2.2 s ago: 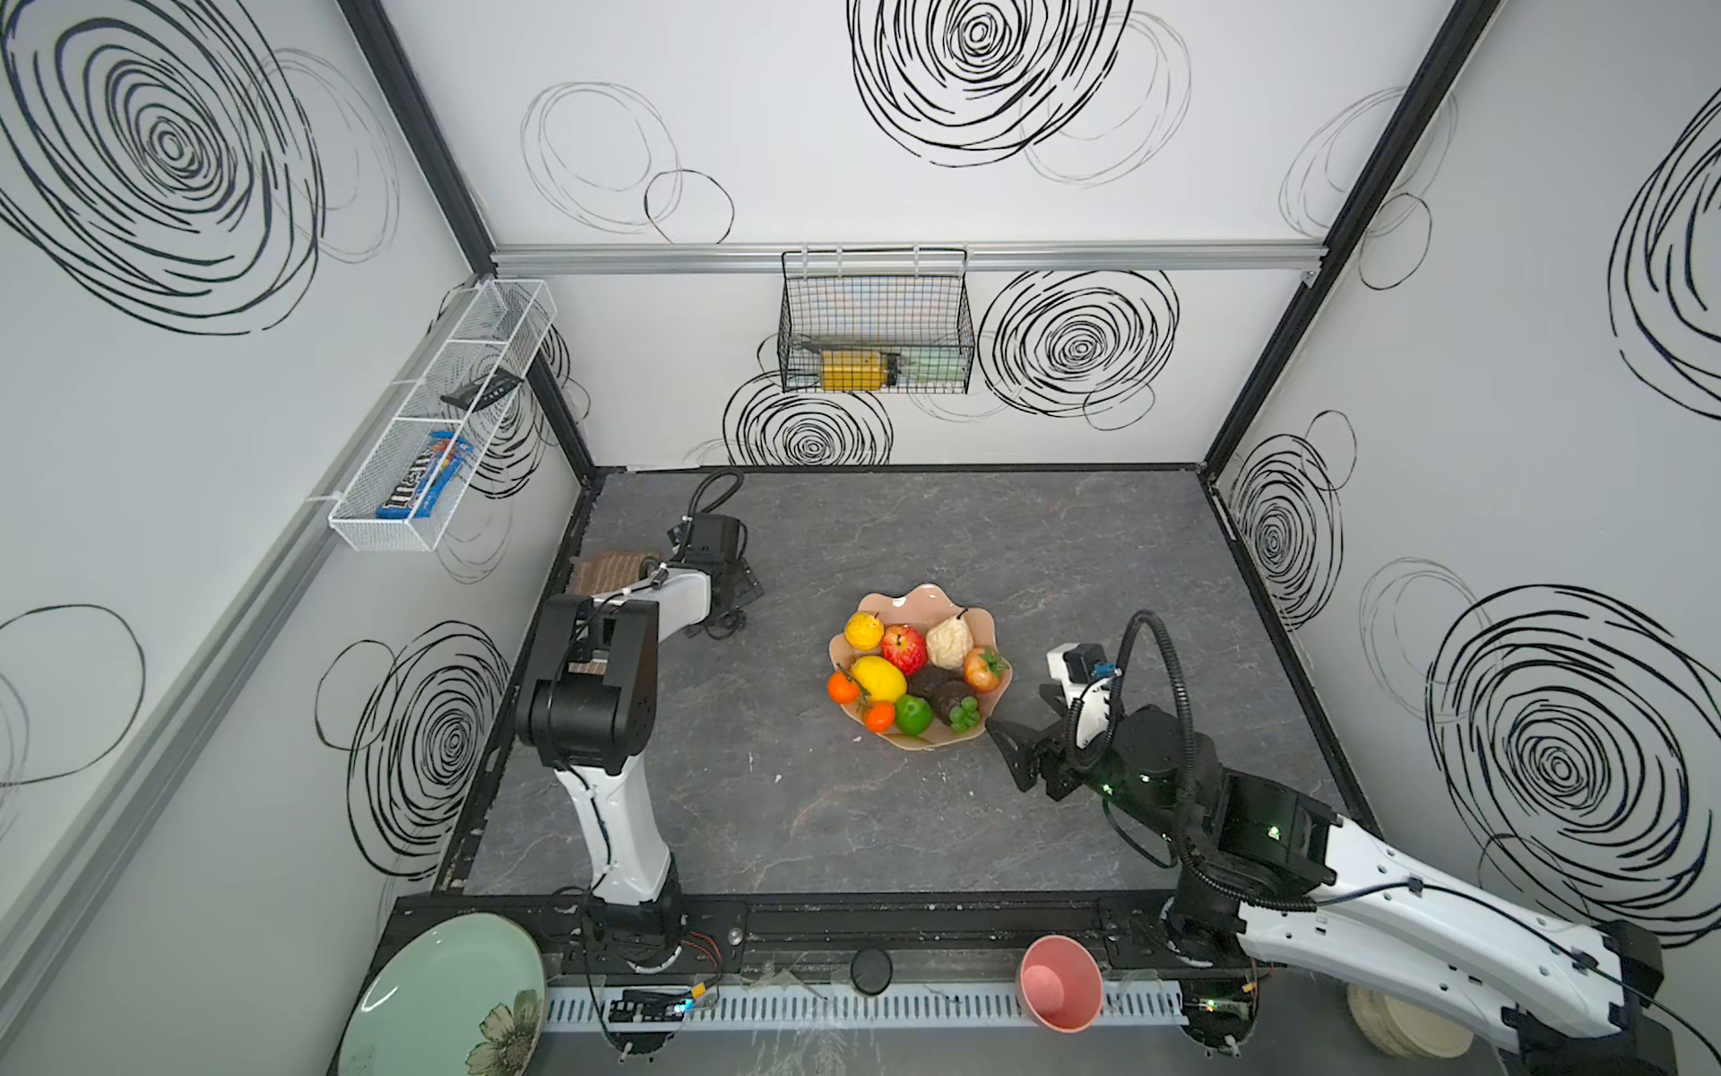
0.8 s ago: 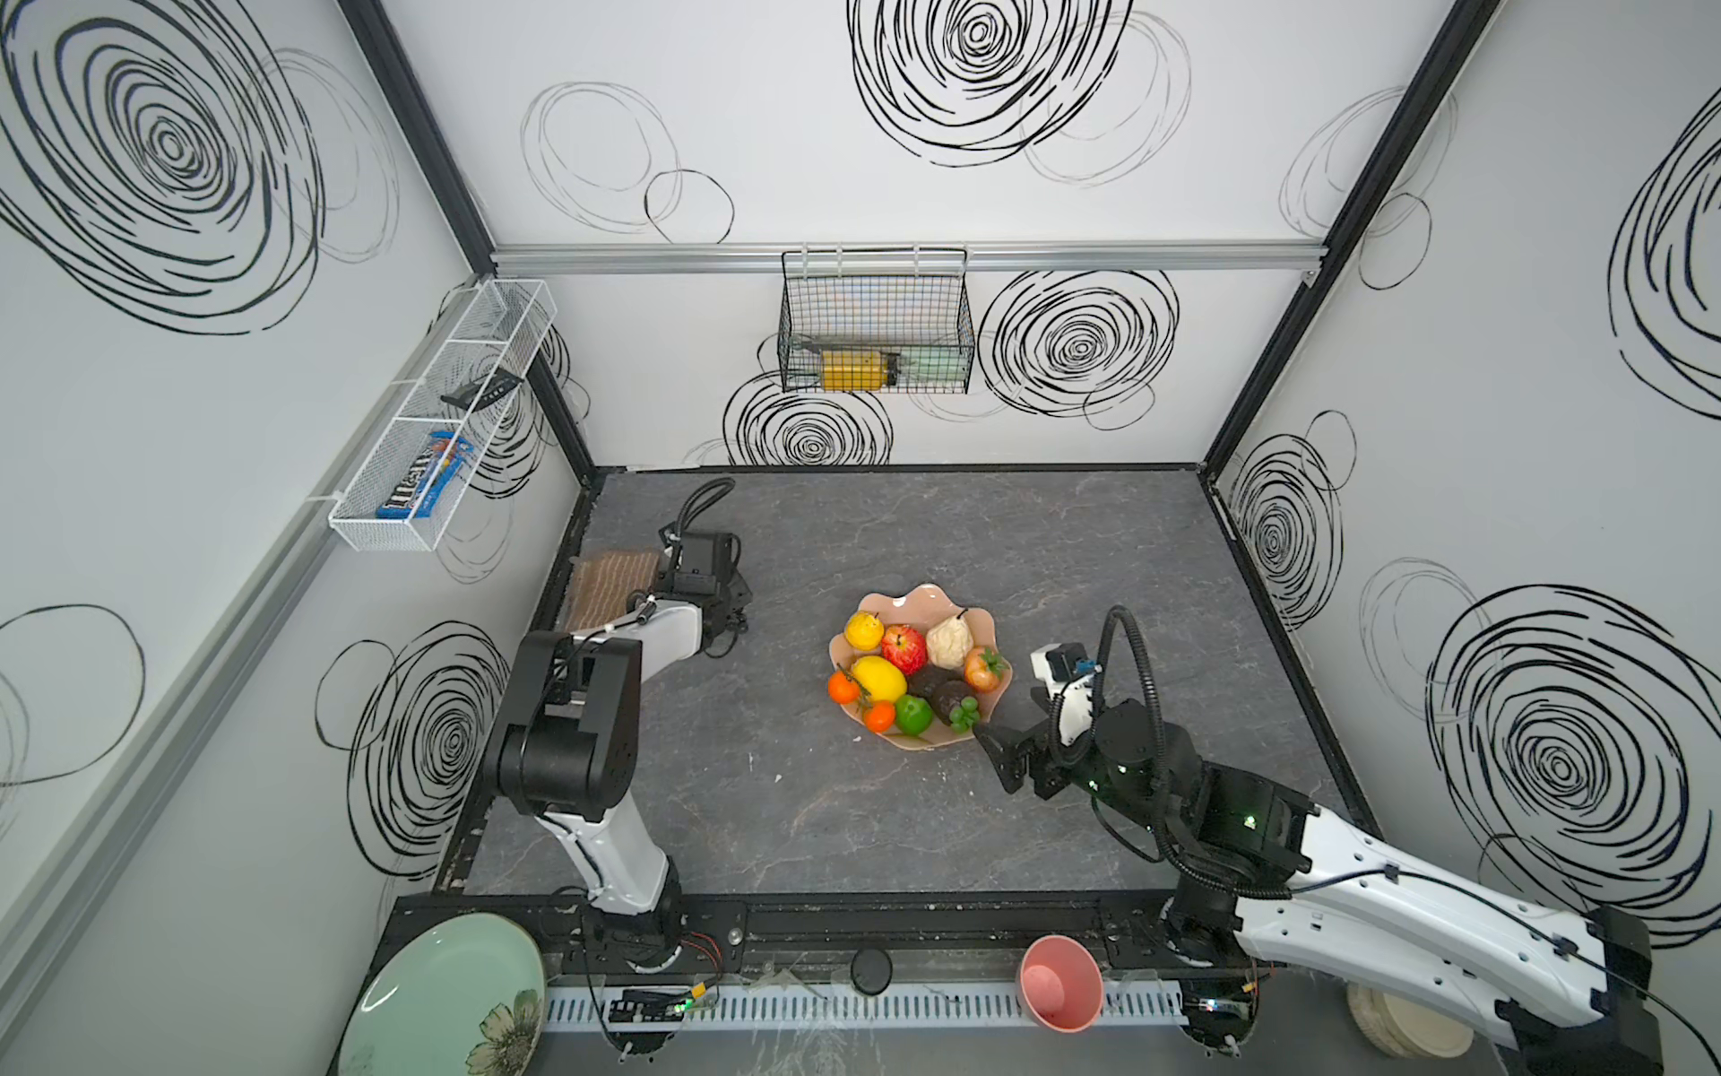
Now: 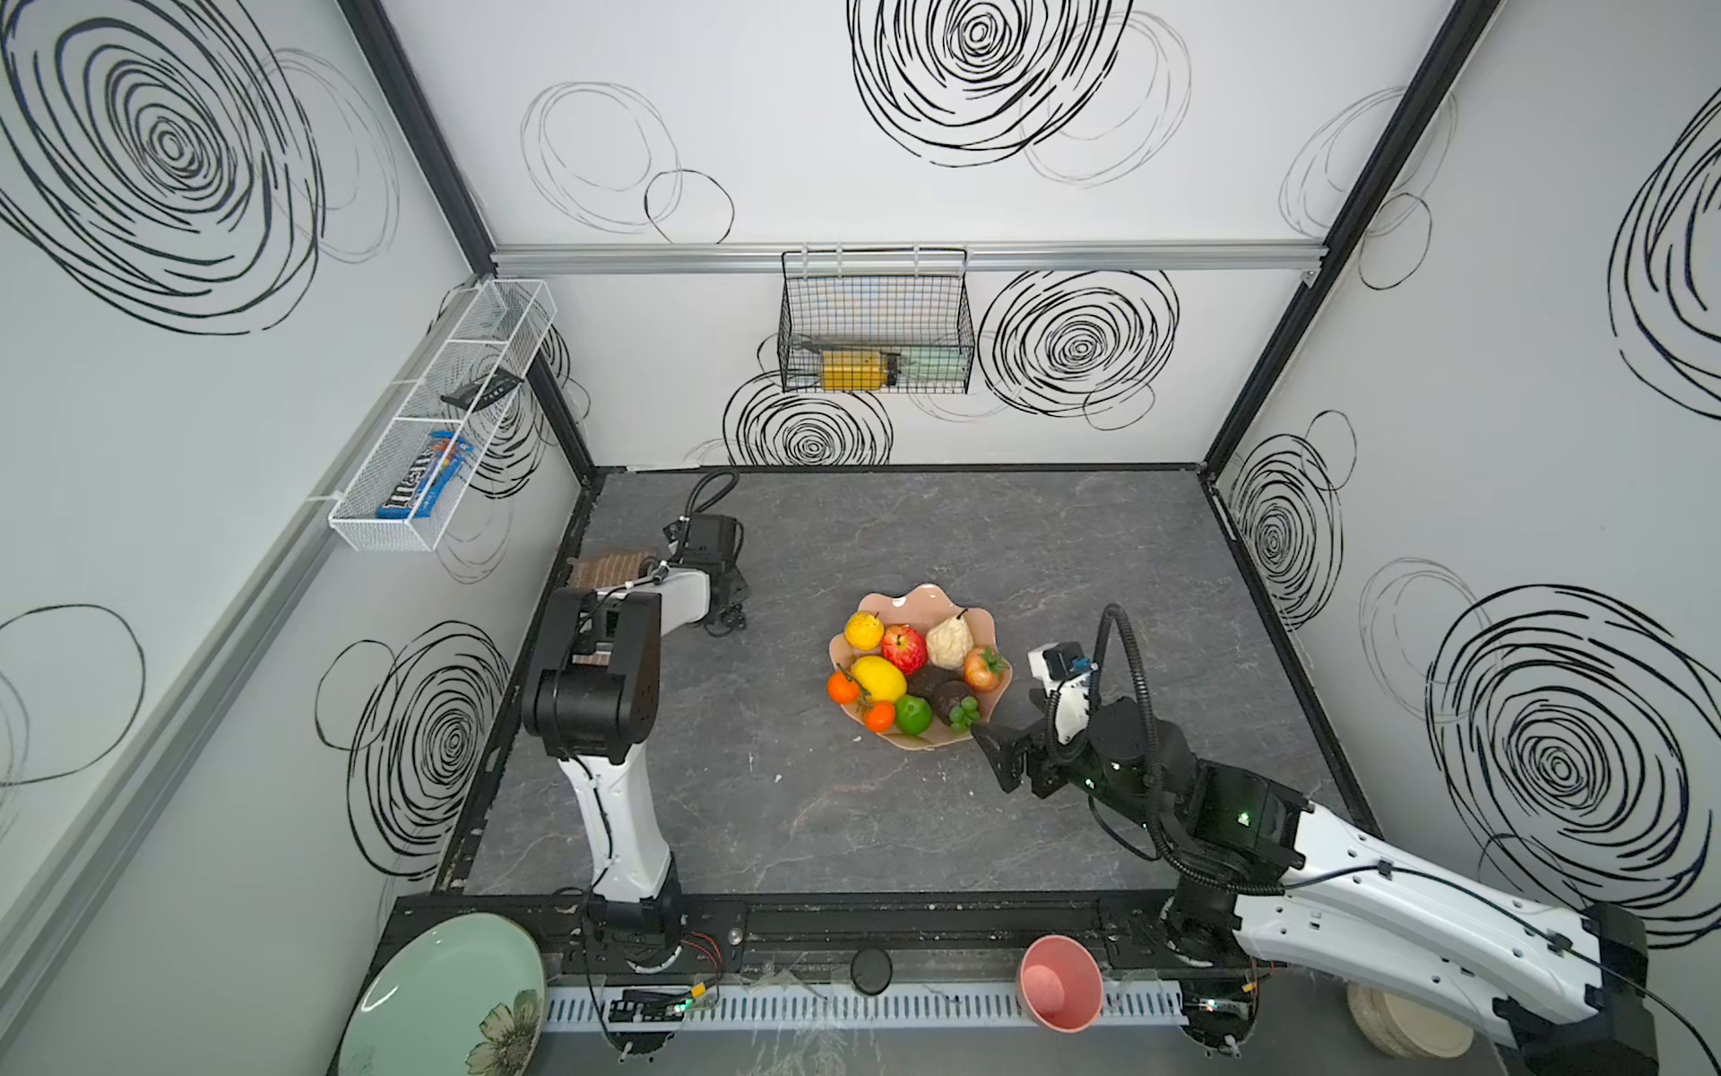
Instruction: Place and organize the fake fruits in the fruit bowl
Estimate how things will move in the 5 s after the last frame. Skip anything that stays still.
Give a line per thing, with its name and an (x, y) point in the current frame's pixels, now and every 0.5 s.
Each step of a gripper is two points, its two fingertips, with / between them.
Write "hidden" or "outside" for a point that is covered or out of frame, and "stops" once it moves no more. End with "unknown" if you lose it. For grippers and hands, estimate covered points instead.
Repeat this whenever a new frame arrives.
dark grape bunch: (726, 605) (726, 608) (776, 588) (843, 568) (902, 569) (944, 588) (925, 589) (927, 594) stops
robot's left gripper: (701, 601)/(725, 587) (709, 598)/(722, 590) (747, 571)/(759, 566) (823, 550)/(836, 548) (917, 553)/(929, 554) (943, 572)/(956, 574) (922, 574)/(935, 574) (935, 575)/(947, 576) (920, 578)/(933, 579) (904, 569)/(919, 571) (891, 571)/(911, 573)

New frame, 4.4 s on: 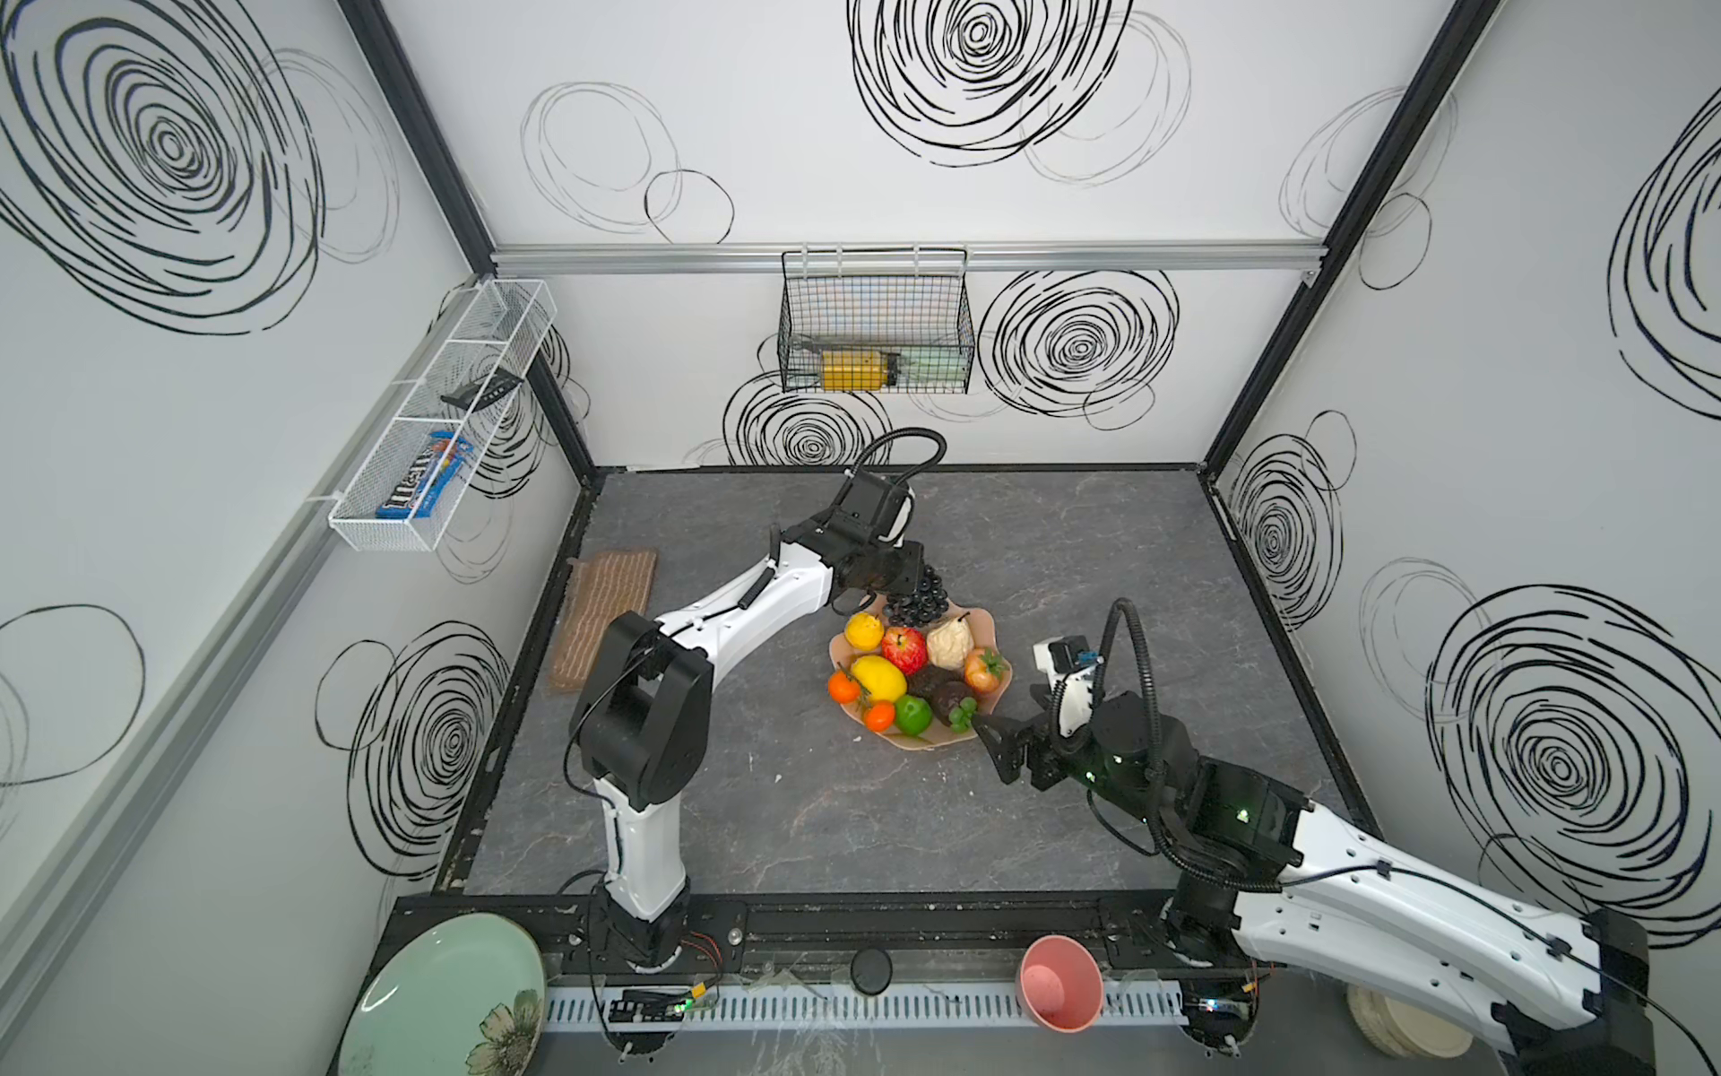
robot's left gripper: (908, 567)/(922, 569) (894, 571)/(913, 574) (884, 570)/(905, 573) (877, 568)/(904, 572) (875, 572)/(910, 575) (871, 569)/(909, 572) (845, 572)/(888, 571) (777, 606)/(822, 601) (757, 612)/(803, 607) stops
robot's right gripper: (974, 716)/(1029, 691) (974, 715)/(1030, 691) (974, 715)/(1030, 691) (974, 715)/(1030, 691) (974, 716)/(1029, 691) (974, 716)/(1029, 691) (975, 682)/(1030, 662) (934, 592)/(967, 581) (928, 596)/(947, 589) stops

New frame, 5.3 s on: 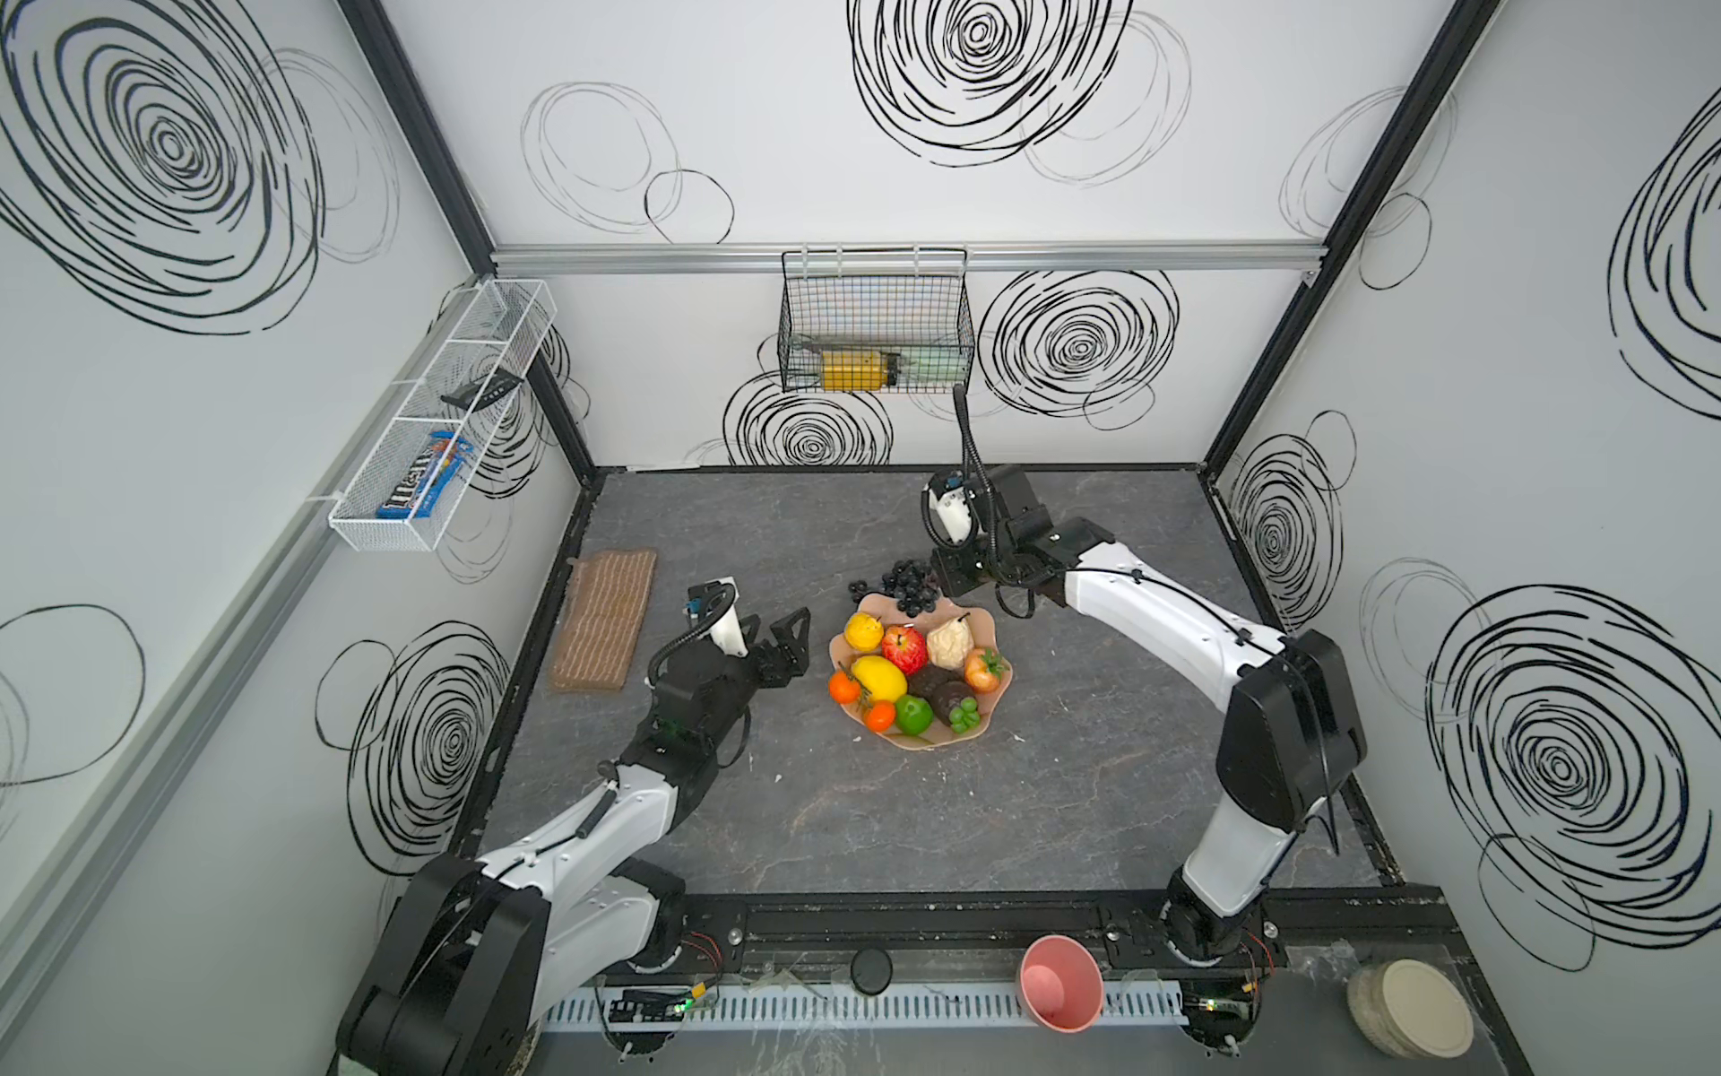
dark grape bunch: (901, 586) (936, 546) (909, 543) (967, 557) (1005, 571) (984, 594) (991, 625) stops
round yellow fruit: (863, 632) (904, 619) (944, 613) stops
oval yellow lemon: (879, 678) (885, 664) (914, 643) stops
red apple: (904, 648) (930, 651) (955, 651) stops
beige pear: (949, 643) (971, 675) (992, 683) stops
orange persimmon with green top: (984, 667) (973, 721) stops
dark mangosteen with green top: (957, 705) (925, 737) (920, 718) stops
small orange tangerine: (844, 689) (847, 659) (885, 621) stops
small orange tangerine: (879, 716) (860, 697) (879, 659) stops
robot's right gripper: (935, 559)/(935, 559) (916, 468)/(917, 468) (917, 476)/(918, 476) (964, 459)/(965, 458) (998, 505)/(998, 505) (993, 522)/(994, 522) (1004, 574)/(1004, 573) (1010, 608)/(1011, 608) (1003, 614)/(1003, 614) (984, 589)/(1002, 586) (1029, 607)/(1051, 607)

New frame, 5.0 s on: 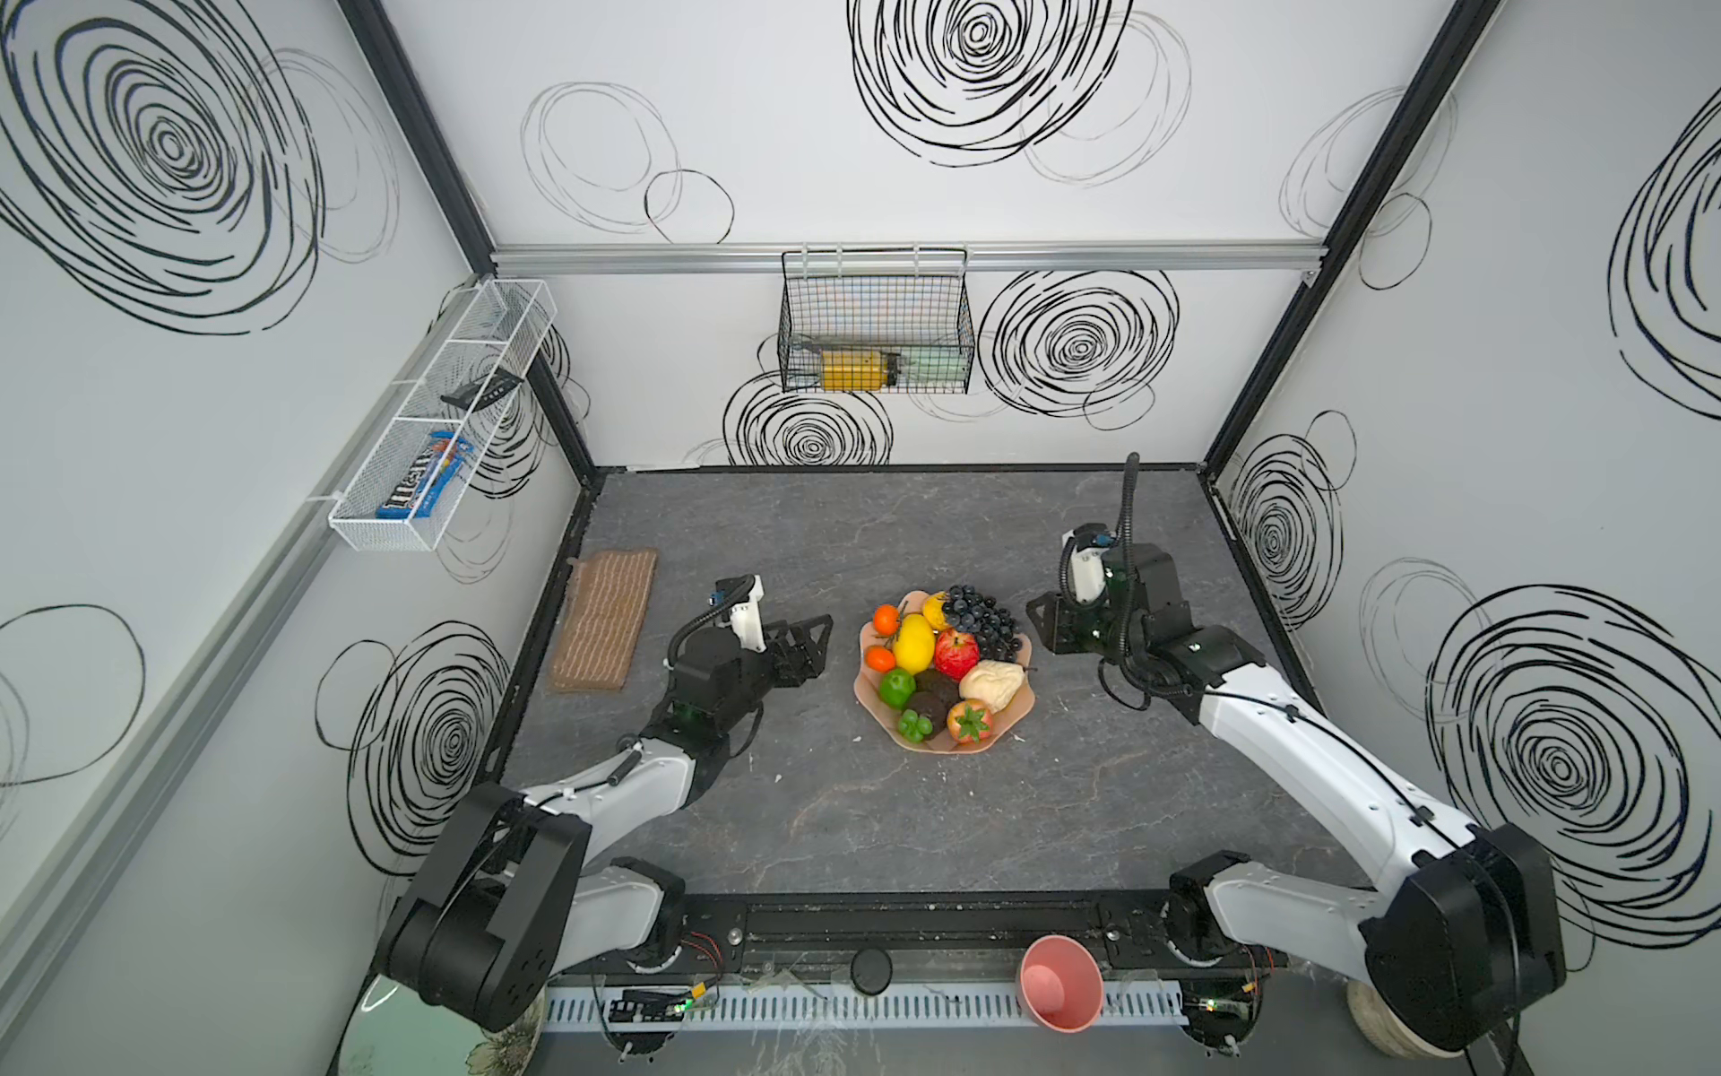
robot's right gripper: (1029, 607)/(1051, 607) (1031, 656)/(1048, 661) (1022, 663)/(1038, 669) (1020, 669)/(1026, 671) (1015, 667)/(1019, 667) (1009, 683)/(1014, 682) (997, 691)/(1012, 688) (1002, 648)/(1028, 643) (947, 596)/(972, 587) (919, 581)/(938, 571) (928, 587)/(942, 580)

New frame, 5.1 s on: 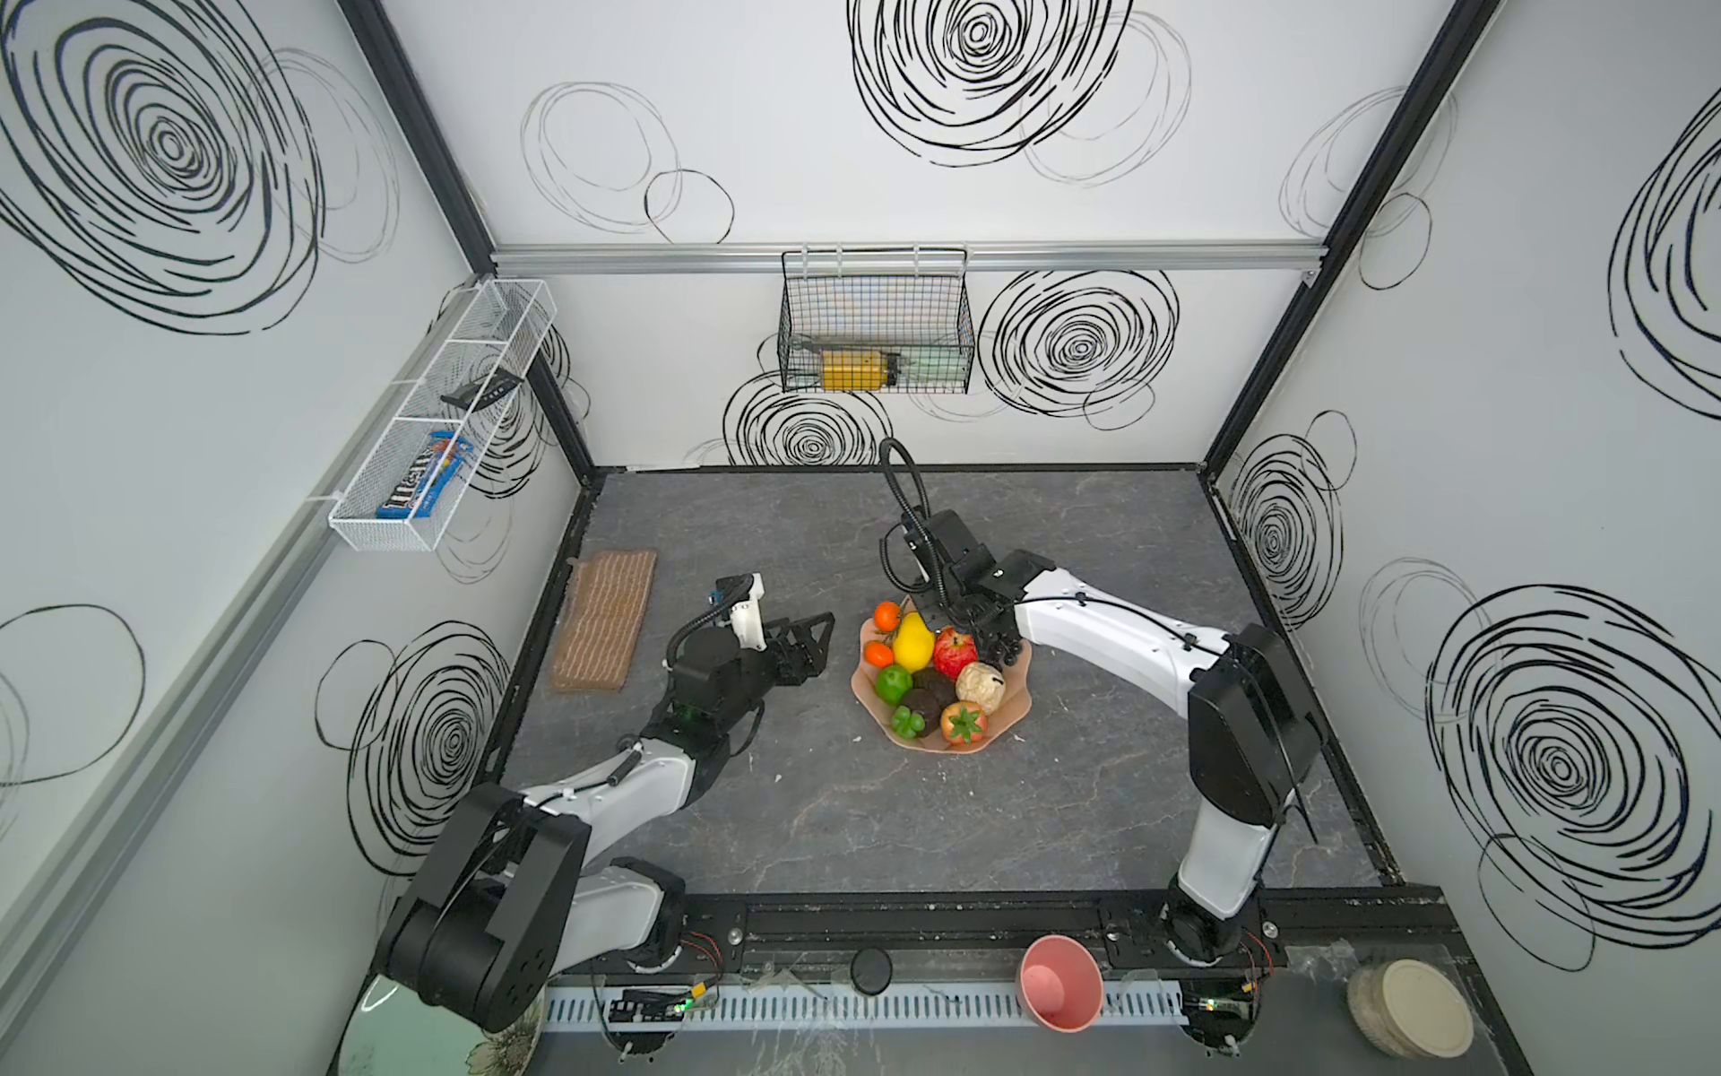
robot's left gripper: (791, 621)/(832, 617) (791, 621)/(832, 617) (790, 620)/(831, 616) (791, 620)/(831, 616) (791, 620)/(831, 616) (791, 620)/(831, 616) (791, 620)/(831, 616) (791, 620)/(831, 616) (787, 616)/(828, 612) (680, 594)/(734, 571) (642, 624)/(702, 595)
robot's right gripper: (930, 589)/(944, 582) (927, 596)/(943, 586) (935, 596)/(943, 591) (943, 588)/(943, 588) (993, 600)/(993, 600) (1014, 618)/(1015, 618) (1012, 658)/(1012, 658) (1001, 647)/(1018, 645) (1045, 607)/(1078, 607) (1119, 591)/(1171, 611) (1105, 614)/(1162, 637)

